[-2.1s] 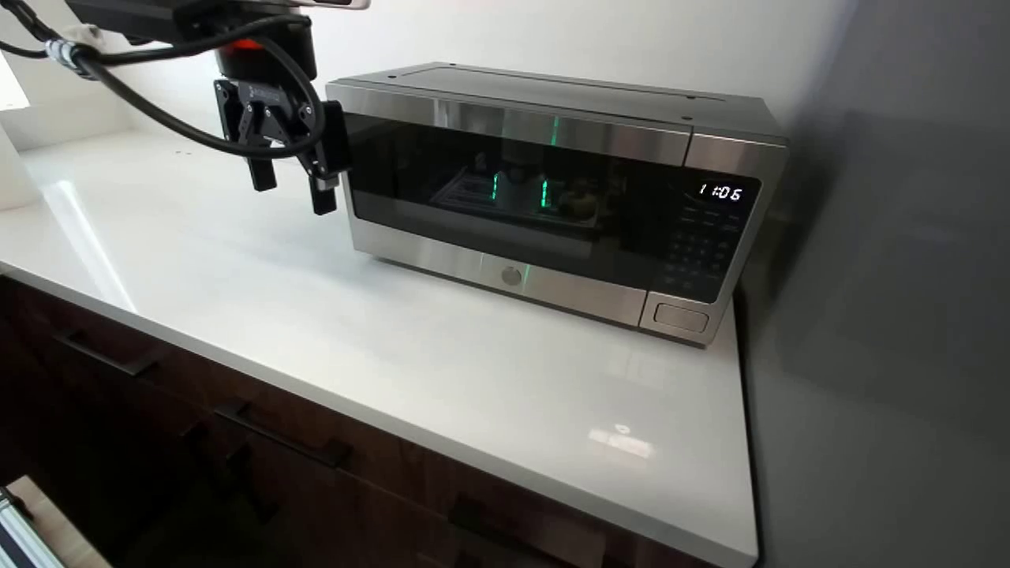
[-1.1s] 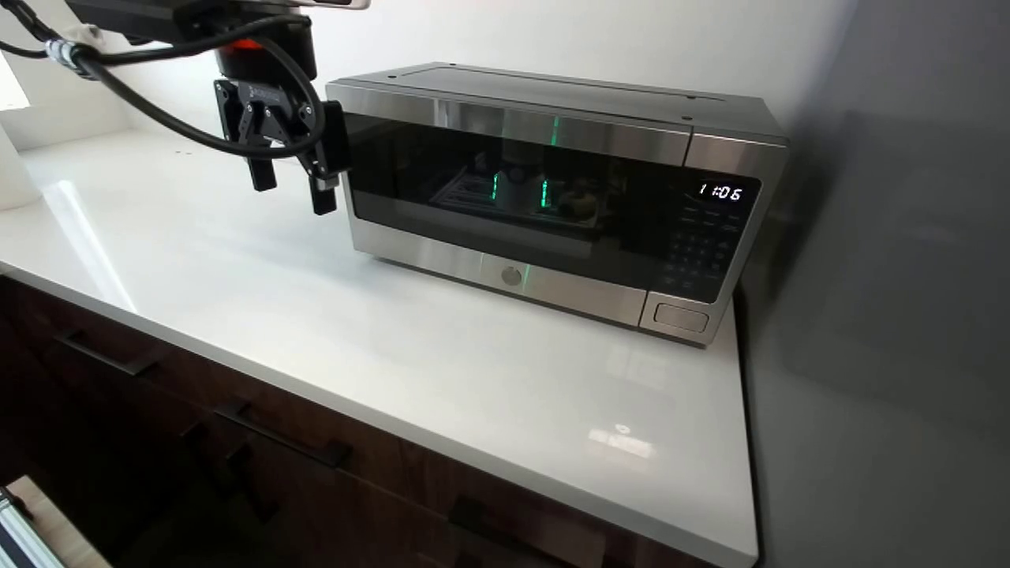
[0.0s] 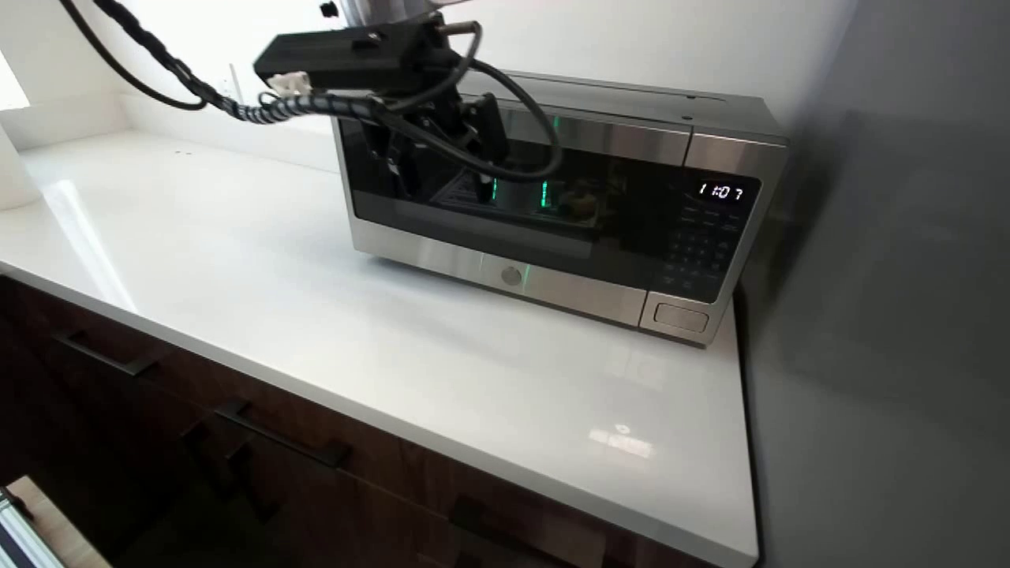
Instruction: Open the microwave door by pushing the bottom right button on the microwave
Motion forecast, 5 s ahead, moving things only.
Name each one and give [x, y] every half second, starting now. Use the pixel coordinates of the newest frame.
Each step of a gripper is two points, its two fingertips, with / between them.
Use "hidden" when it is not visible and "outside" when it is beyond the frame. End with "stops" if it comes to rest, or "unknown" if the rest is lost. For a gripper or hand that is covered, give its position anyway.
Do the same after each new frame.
gripper: [489, 202]/[421, 195] [570, 266]/[503, 255] [584, 286]/[520, 269] [642, 299]/[581, 287] [671, 316]/[649, 313] [665, 314]/[663, 314] [670, 334]/[669, 334] [681, 316]/[680, 316] [681, 332]/[681, 332] stops

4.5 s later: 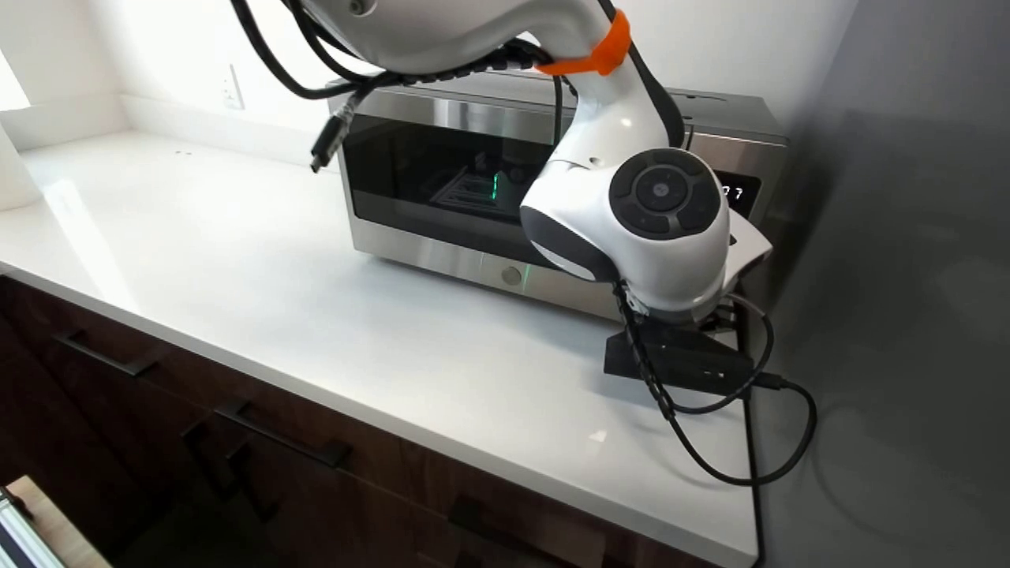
gripper: [681, 332]/[681, 332] [682, 329]/[681, 329] [681, 325]/[681, 325] [683, 318]/[682, 318] [685, 323]/[684, 323] [678, 391]/[678, 391] [647, 427]/[646, 427] [596, 424]/[595, 424] [545, 261]/[544, 261] [527, 167]/[527, 166] [534, 106]/[533, 106]

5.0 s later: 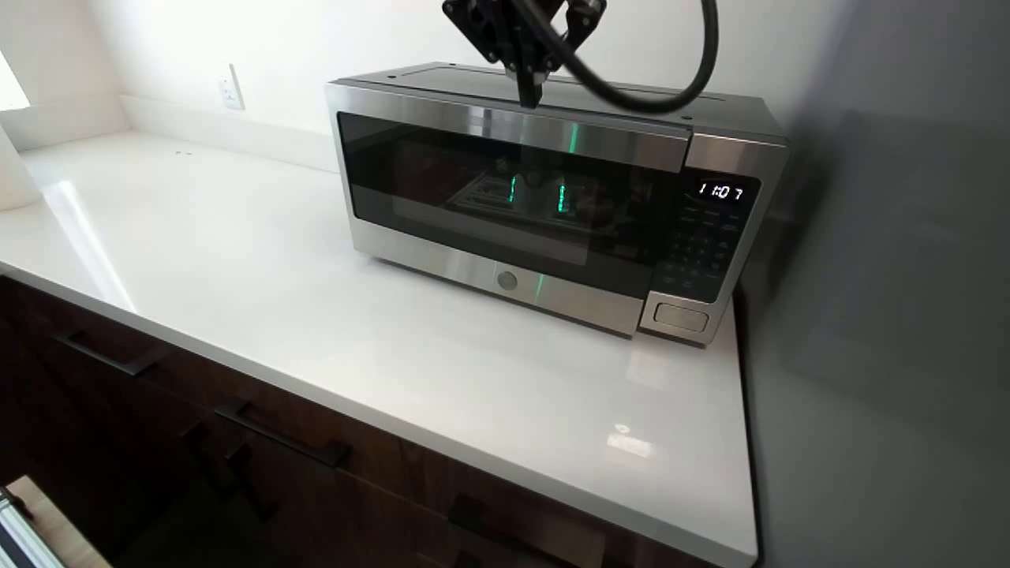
microwave door: [499, 202] [499, 202] [499, 202] [499, 202] [499, 203] [495, 208] [486, 221] [453, 240] [376, 266] [276, 288] [181, 283]
gripper: [534, 106]/[533, 106] [570, 43]/[569, 43] [599, 57]/[599, 57] [608, 86]/[607, 86] [611, 115]/[610, 115] [608, 119]/[607, 119] [573, 130]/[573, 130] [536, 103]/[536, 103] [550, 91]/[537, 88] [585, 78]/[521, 64] [581, 67]/[494, 46]

